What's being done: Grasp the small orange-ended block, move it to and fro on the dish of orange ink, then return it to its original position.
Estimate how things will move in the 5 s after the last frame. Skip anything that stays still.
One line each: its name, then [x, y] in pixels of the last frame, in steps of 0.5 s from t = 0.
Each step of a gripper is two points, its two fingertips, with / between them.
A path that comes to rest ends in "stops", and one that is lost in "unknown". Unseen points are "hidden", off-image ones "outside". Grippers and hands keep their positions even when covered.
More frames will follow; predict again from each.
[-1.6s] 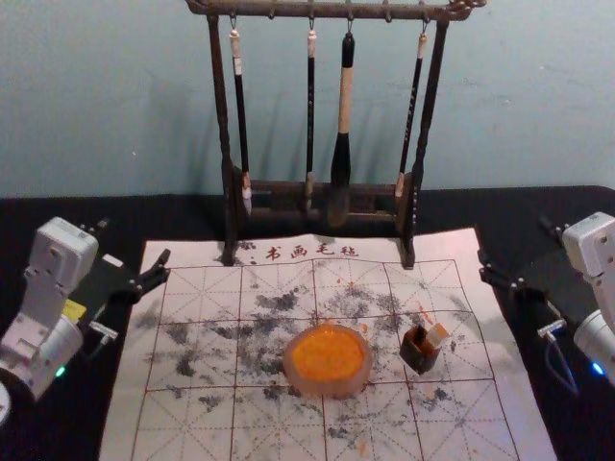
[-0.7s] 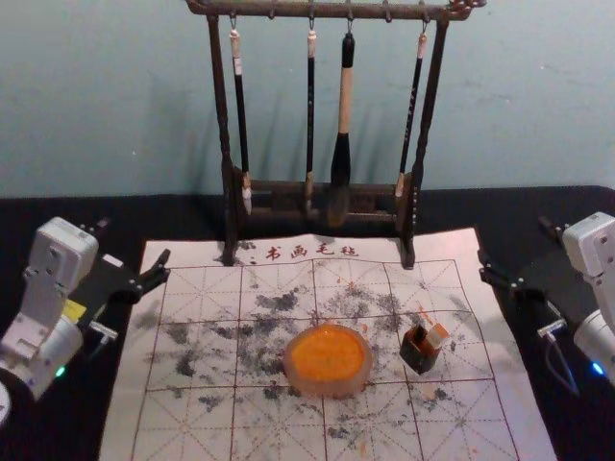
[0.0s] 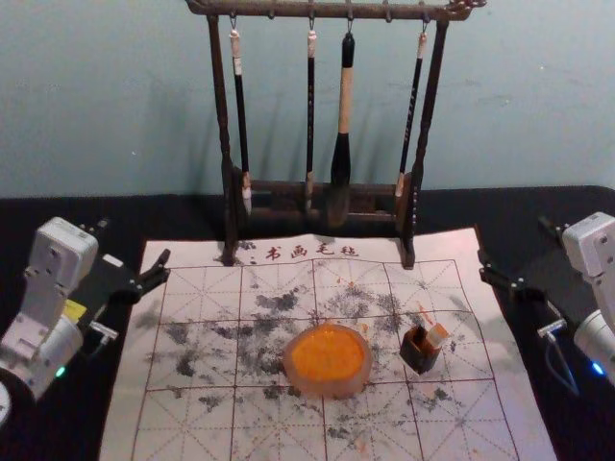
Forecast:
robot's right gripper: [484, 250]/[540, 220] [486, 266]/[541, 234] [480, 338]/[530, 299] [439, 360]/[483, 322] [418, 354]/[462, 317] [417, 353]/[461, 317] [416, 353]/[460, 317] [420, 349]/[455, 320] [432, 340]/[445, 329] [440, 337]/[443, 334] [441, 328]/[445, 325]

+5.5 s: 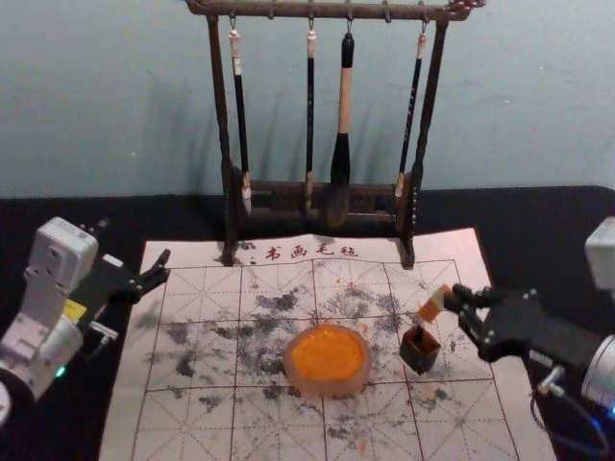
small orange-ended block: [435, 303] [406, 276] [353, 291] [330, 319] [326, 330] [328, 329] [330, 326] [338, 327] [345, 334] [341, 343] [332, 350]
robot's right gripper: [451, 297]/[454, 294] [422, 264]/[425, 261] [365, 276]/[367, 272] [333, 308]/[335, 304] [335, 312]/[337, 308] [335, 311]/[336, 307] [334, 307]/[336, 303] [344, 308]/[346, 304] [353, 319]/[354, 315] [350, 328]/[352, 324] [338, 334]/[340, 330]

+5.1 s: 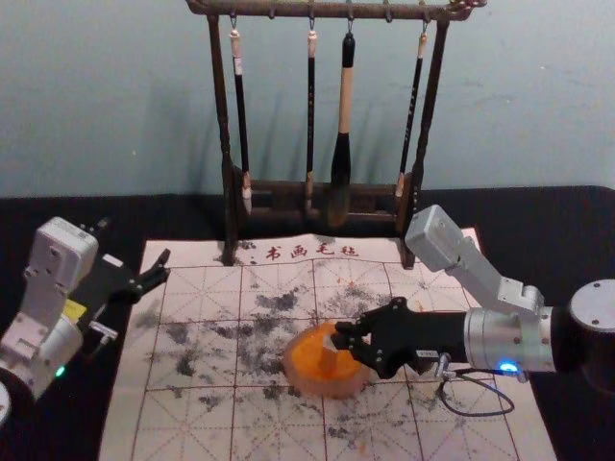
small orange-ended block: [330, 352] [318, 347] [321, 337] [330, 334] [341, 334] [342, 344] [334, 340] [327, 337] [319, 333] [333, 333] [341, 341]
robot's right gripper: [336, 334]/[338, 330] [323, 330]/[324, 326] [325, 319]/[327, 315] [336, 316]/[338, 313] [347, 318]/[349, 314] [349, 327]/[350, 323] [335, 338]/[337, 334] [322, 329]/[323, 325] [325, 317]/[327, 313] [342, 314]/[344, 310] [349, 324]/[351, 320]

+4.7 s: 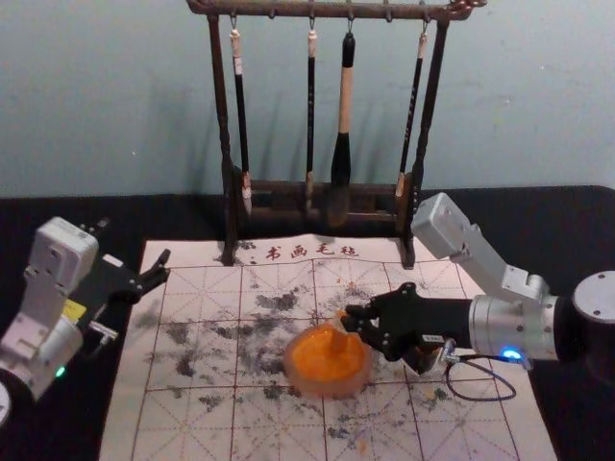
small orange-ended block: [339, 333] [339, 346] [325, 353] [317, 347] [323, 338] [327, 332] [329, 321] [346, 293] [376, 279] [398, 298] [419, 316]
robot's right gripper: [346, 316]/[348, 313] [347, 330]/[349, 326] [332, 338]/[334, 334] [322, 331]/[324, 327] [324, 319]/[326, 315] [336, 314]/[337, 311] [335, 311]/[336, 307] [349, 274]/[351, 270] [404, 264]/[407, 260] [436, 293]/[439, 289] [441, 309]/[444, 306]

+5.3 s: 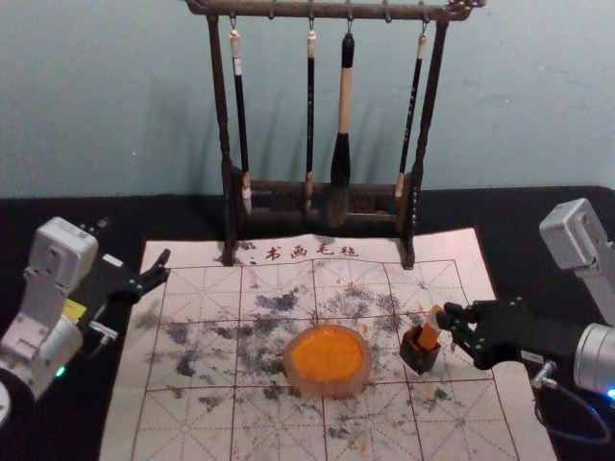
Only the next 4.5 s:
small orange-ended block: [431, 327] [428, 333] [425, 339] [423, 343] stops
robot's right gripper: [443, 313]/[446, 310] [435, 326]/[438, 323] [431, 331]/[434, 328] [429, 331]/[434, 326] [418, 339]/[439, 316] [411, 347]/[448, 307] [437, 257]/[491, 217] [455, 271]/[511, 241] stops

